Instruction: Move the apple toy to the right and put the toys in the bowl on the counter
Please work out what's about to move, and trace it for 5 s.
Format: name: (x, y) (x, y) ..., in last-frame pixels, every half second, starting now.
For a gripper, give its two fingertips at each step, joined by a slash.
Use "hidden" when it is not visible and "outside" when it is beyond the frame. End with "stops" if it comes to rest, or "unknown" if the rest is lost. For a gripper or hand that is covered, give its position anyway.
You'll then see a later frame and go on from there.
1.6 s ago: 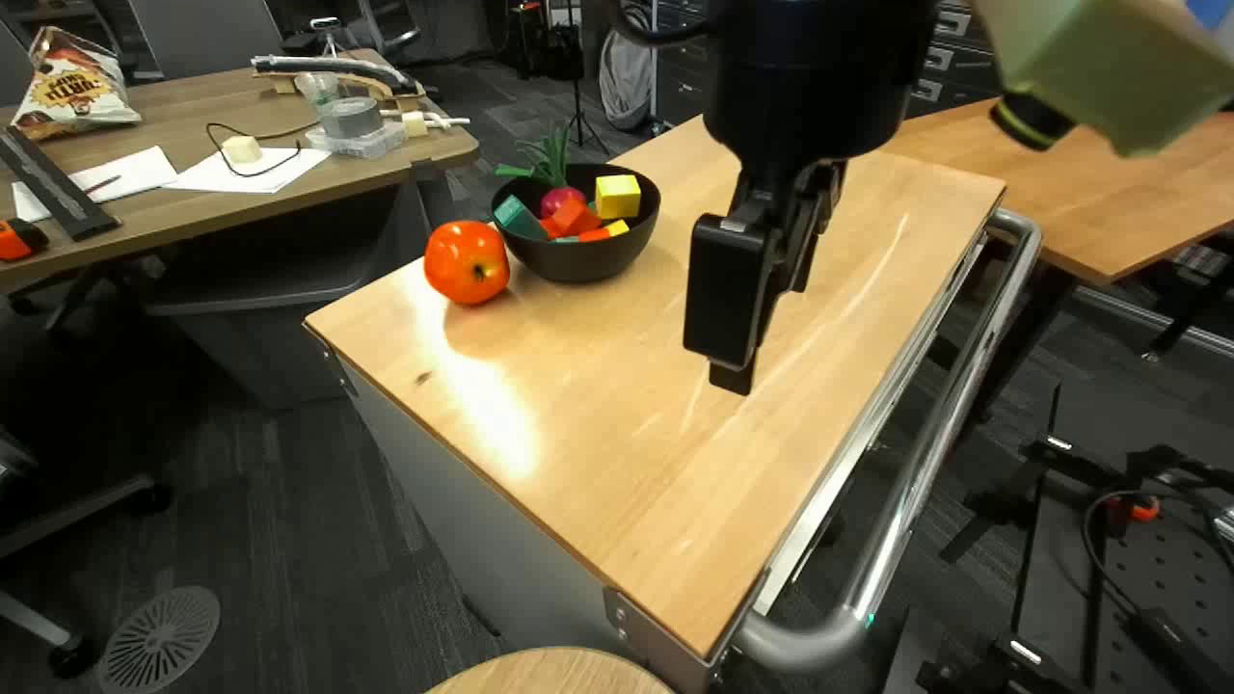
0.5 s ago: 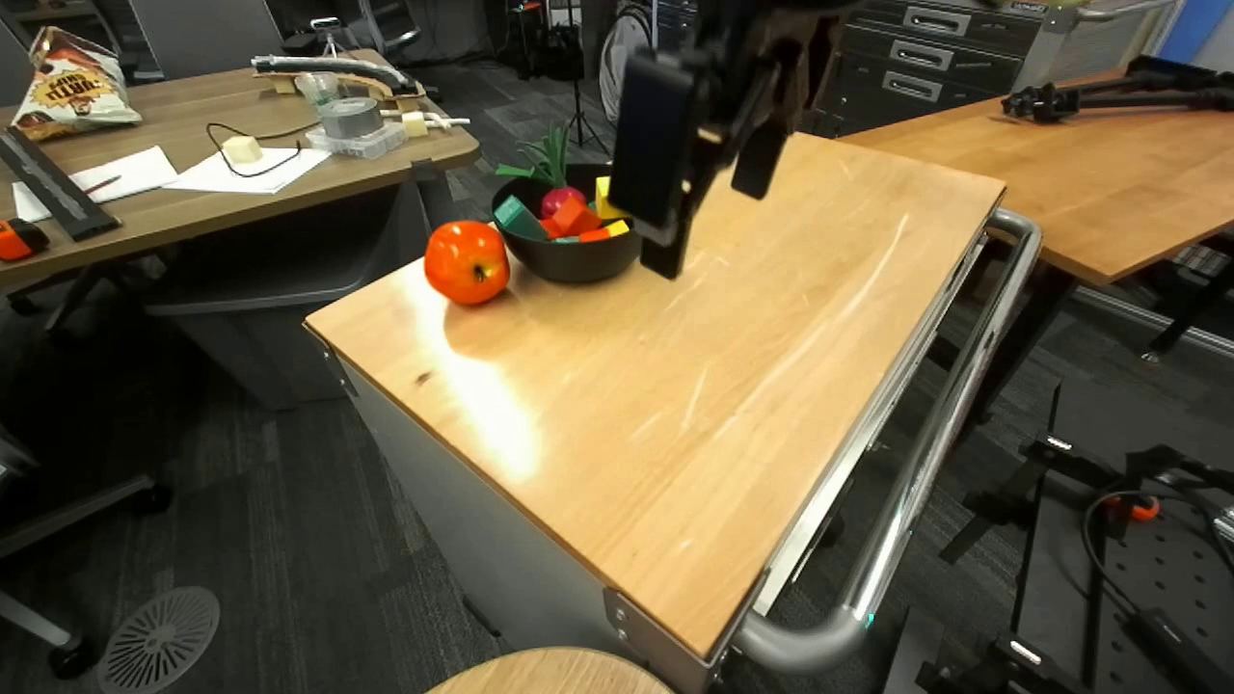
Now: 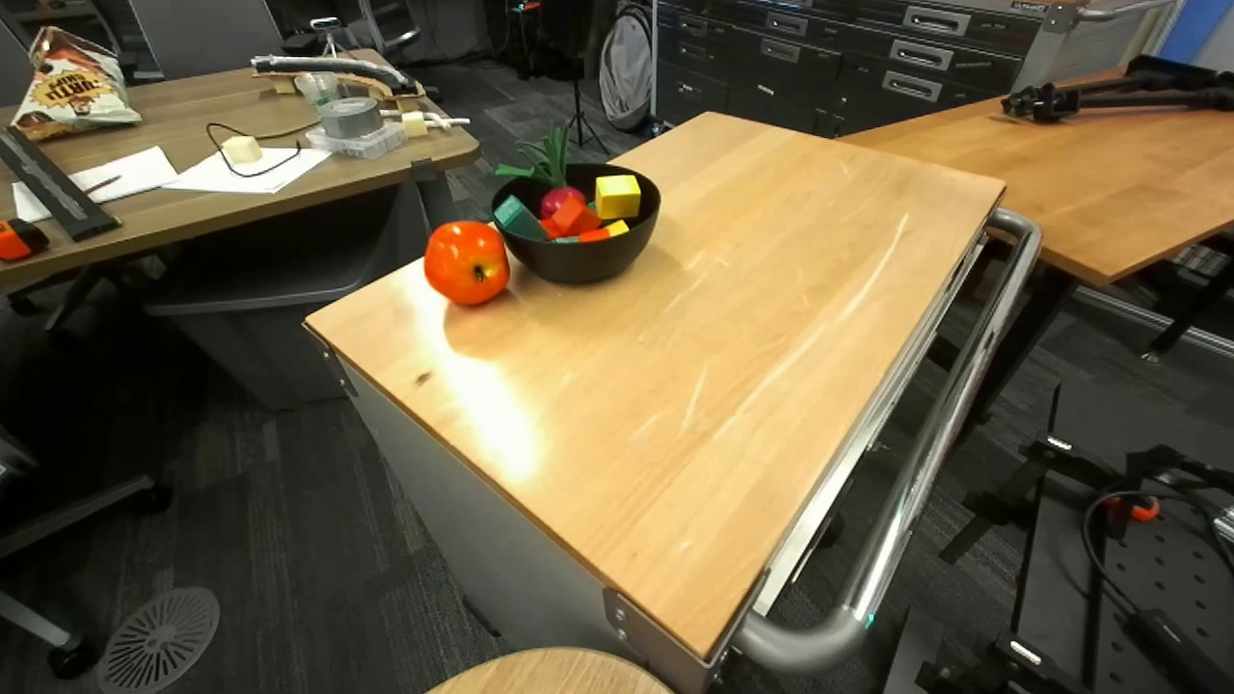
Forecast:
gripper: (681, 4)/(567, 45) (641, 18)/(510, 68) (493, 28)/(357, 84) (475, 74)/(359, 137) (475, 92)/(368, 152) (464, 129)/(373, 185) (470, 174)/(390, 226) (479, 204)/(405, 256) (496, 224)/(422, 274) (496, 227)/(418, 276) (475, 213)/(399, 268)

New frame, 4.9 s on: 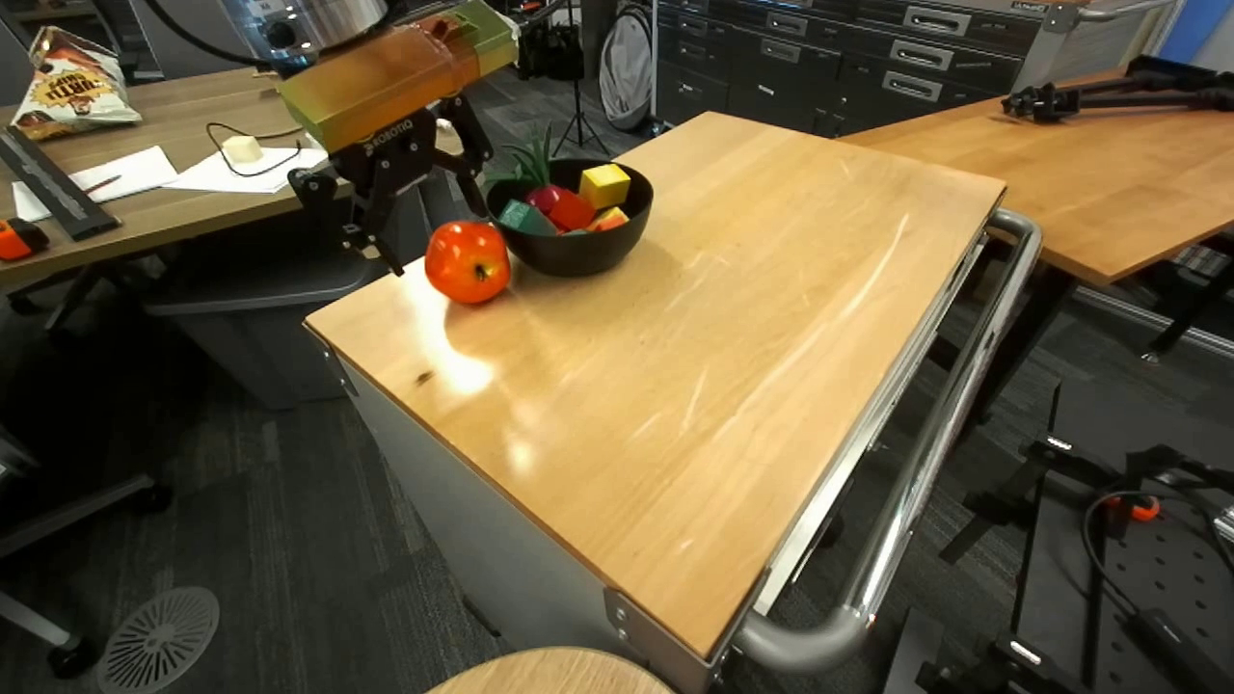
red toy apple: (467, 262) (472, 260) (476, 259) (450, 237) (357, 97) (492, 0) (635, 23) (717, 70) (769, 121) (775, 121) (773, 141)
gripper: (478, 216)/(402, 271) (487, 215)/(417, 273) (492, 221)/(438, 267) (480, 227)/(421, 270) (377, 47)/(285, 68) outside outside/(611, 2) (760, 67)/(701, 63) (797, 113)/(744, 110) (800, 110)/(750, 109) (796, 129)/(747, 130)

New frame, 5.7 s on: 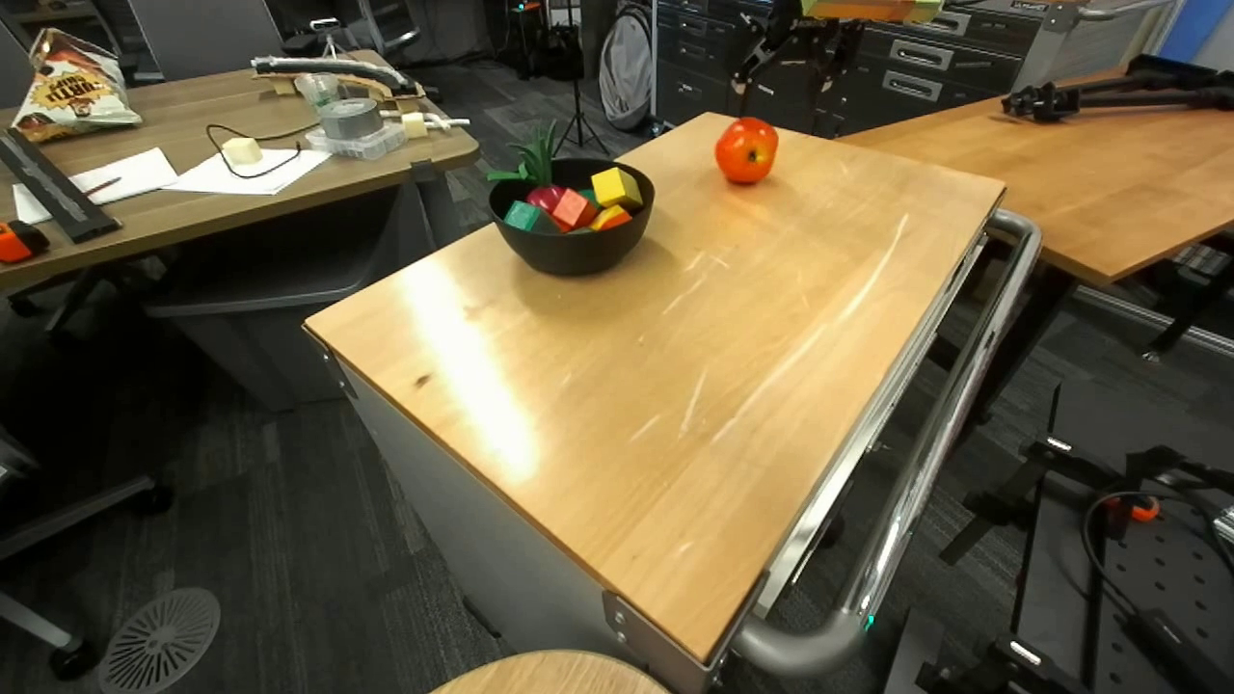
gripper: (803, 111)/(741, 115) (784, 61)/(731, 72) (767, 58)/(721, 69) (770, 60)/(734, 75) outside outside outside outside/(583, 11) (573, 53)/(550, 82) (574, 82)/(551, 112) (577, 124)/(554, 154)

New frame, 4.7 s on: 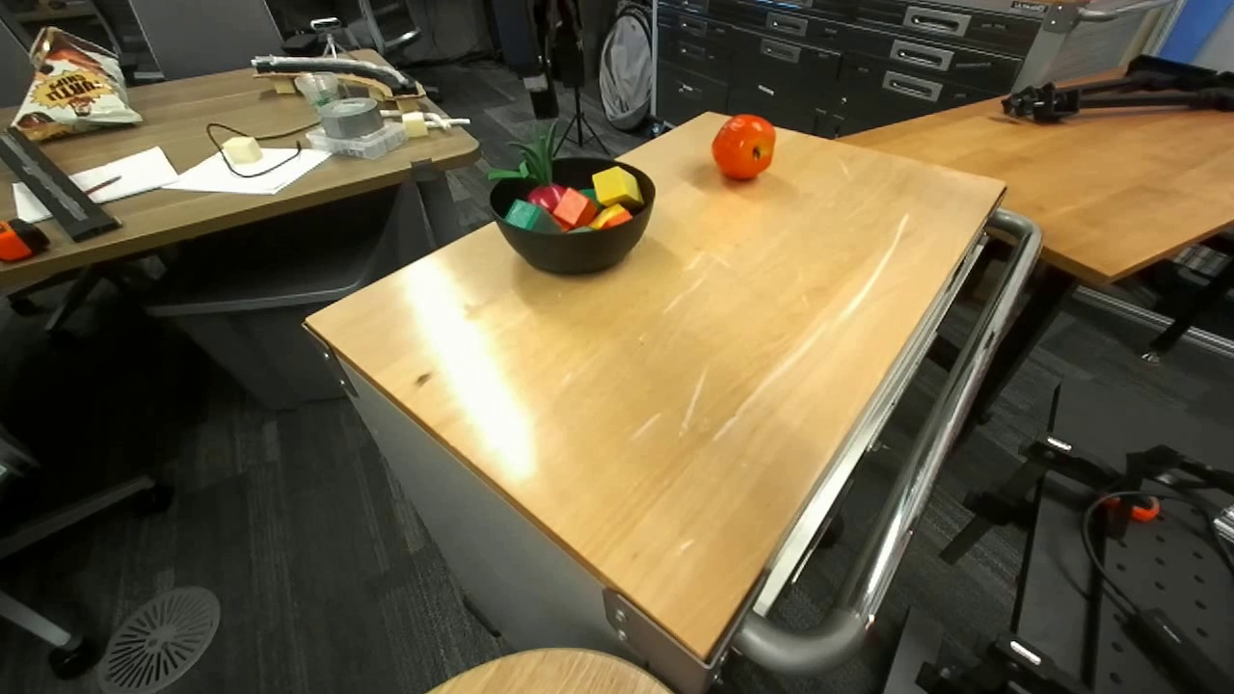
toy radish with green leaves: (544, 179) (541, 185) (538, 187) (524, 169) (489, 137) (442, 182) (451, 237) stops
gripper: (575, 89)/(552, 119) (575, 159)/(558, 182) (561, 178)/(557, 182) (550, 167)/(550, 167) (503, 100)/(503, 100) (466, 166)/(466, 166) (479, 227)/(479, 227) (470, 197)/(468, 207) (547, 105)/(530, 131) (582, 108)/(558, 135) (582, 108)/(557, 135)

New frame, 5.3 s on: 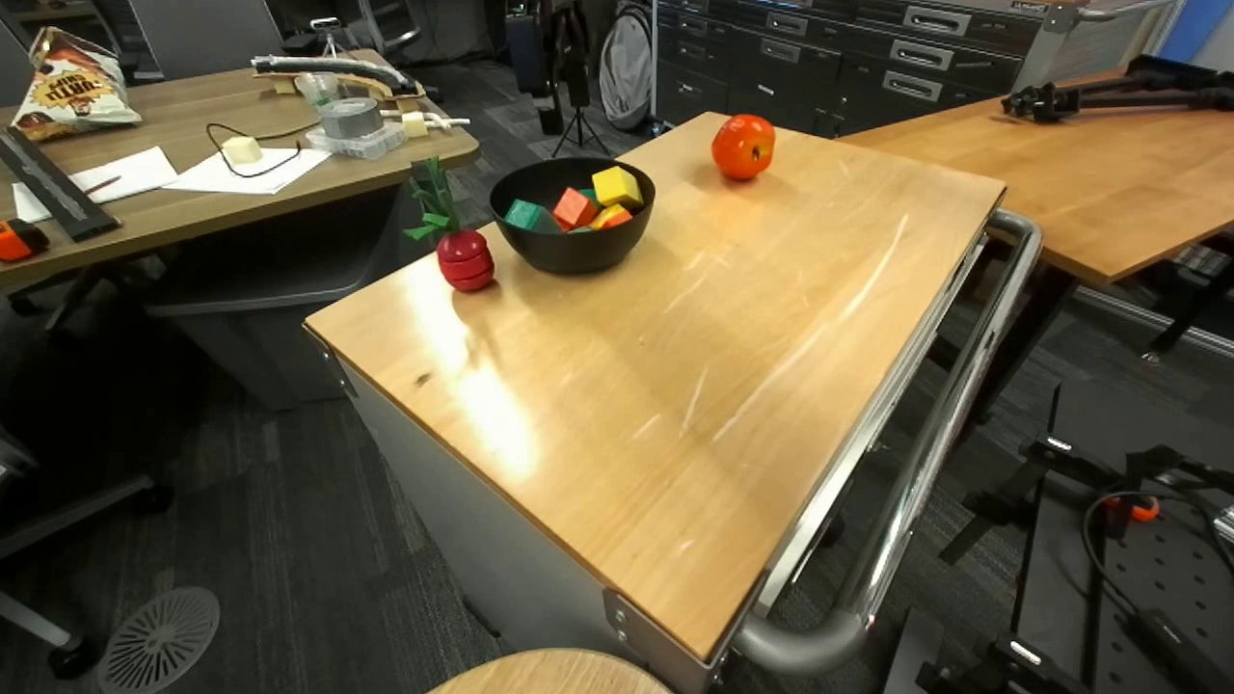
red-orange cube: (575, 208) (575, 208) (575, 208) (580, 205) (585, 202) (588, 200) (595, 205) (608, 207) stops
green block: (532, 220) (532, 220) (532, 220) (544, 227) (555, 234) (564, 240) stops
gripper: (582, 108)/(557, 135) (560, 112)/(532, 143) (552, 127)/(522, 160) (558, 148)/(520, 183) (572, 174)/(529, 213) (585, 202)/(539, 244) (587, 209)/(557, 236) (582, 211)/(580, 213) (590, 190)/(589, 192) (615, 184)/(583, 214) (631, 188)/(579, 238)

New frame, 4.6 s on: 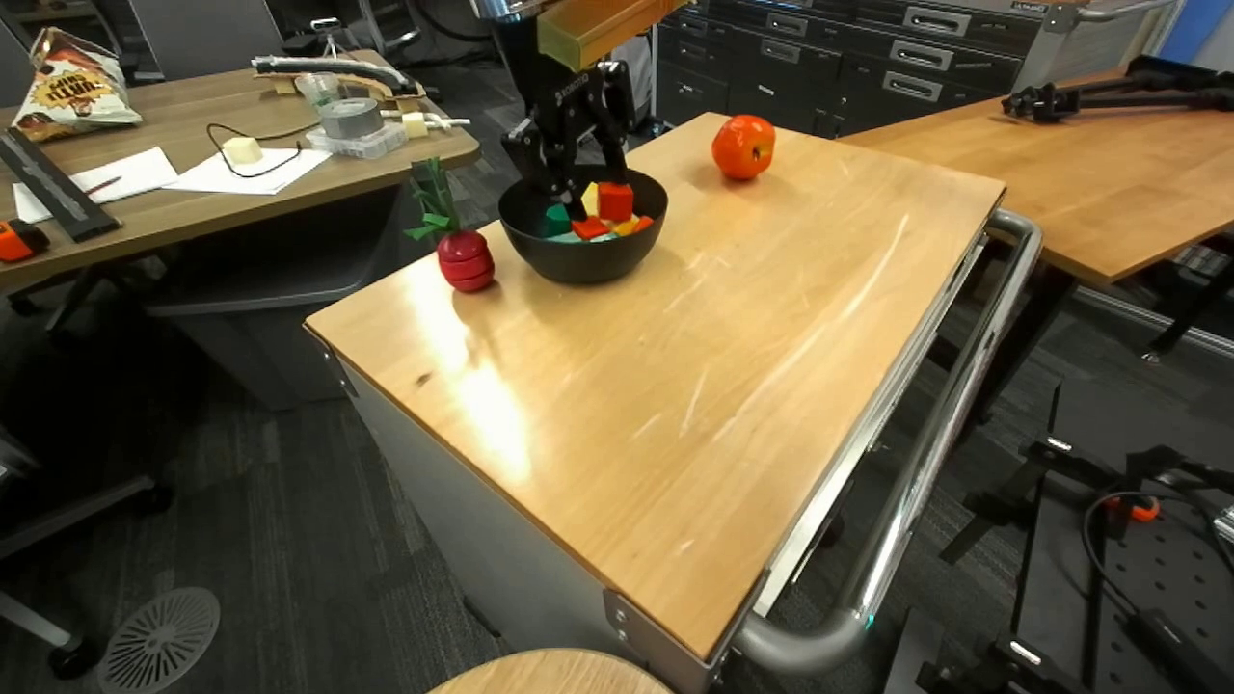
red-orange cube: (615, 202) (610, 202) (602, 204) (585, 199) (566, 229) (546, 262) (526, 295) (516, 331) (517, 359) stops
gripper: (620, 183)/(582, 219) (631, 191)/(580, 241) (627, 209)/(590, 246) (610, 212)/(589, 232) (573, 174)/(558, 200) (554, 232)/(553, 263) (545, 299)/(555, 323) (531, 346)/(548, 366) (523, 338)/(556, 369) (539, 152)/(579, 209) (564, 132)/(600, 189)

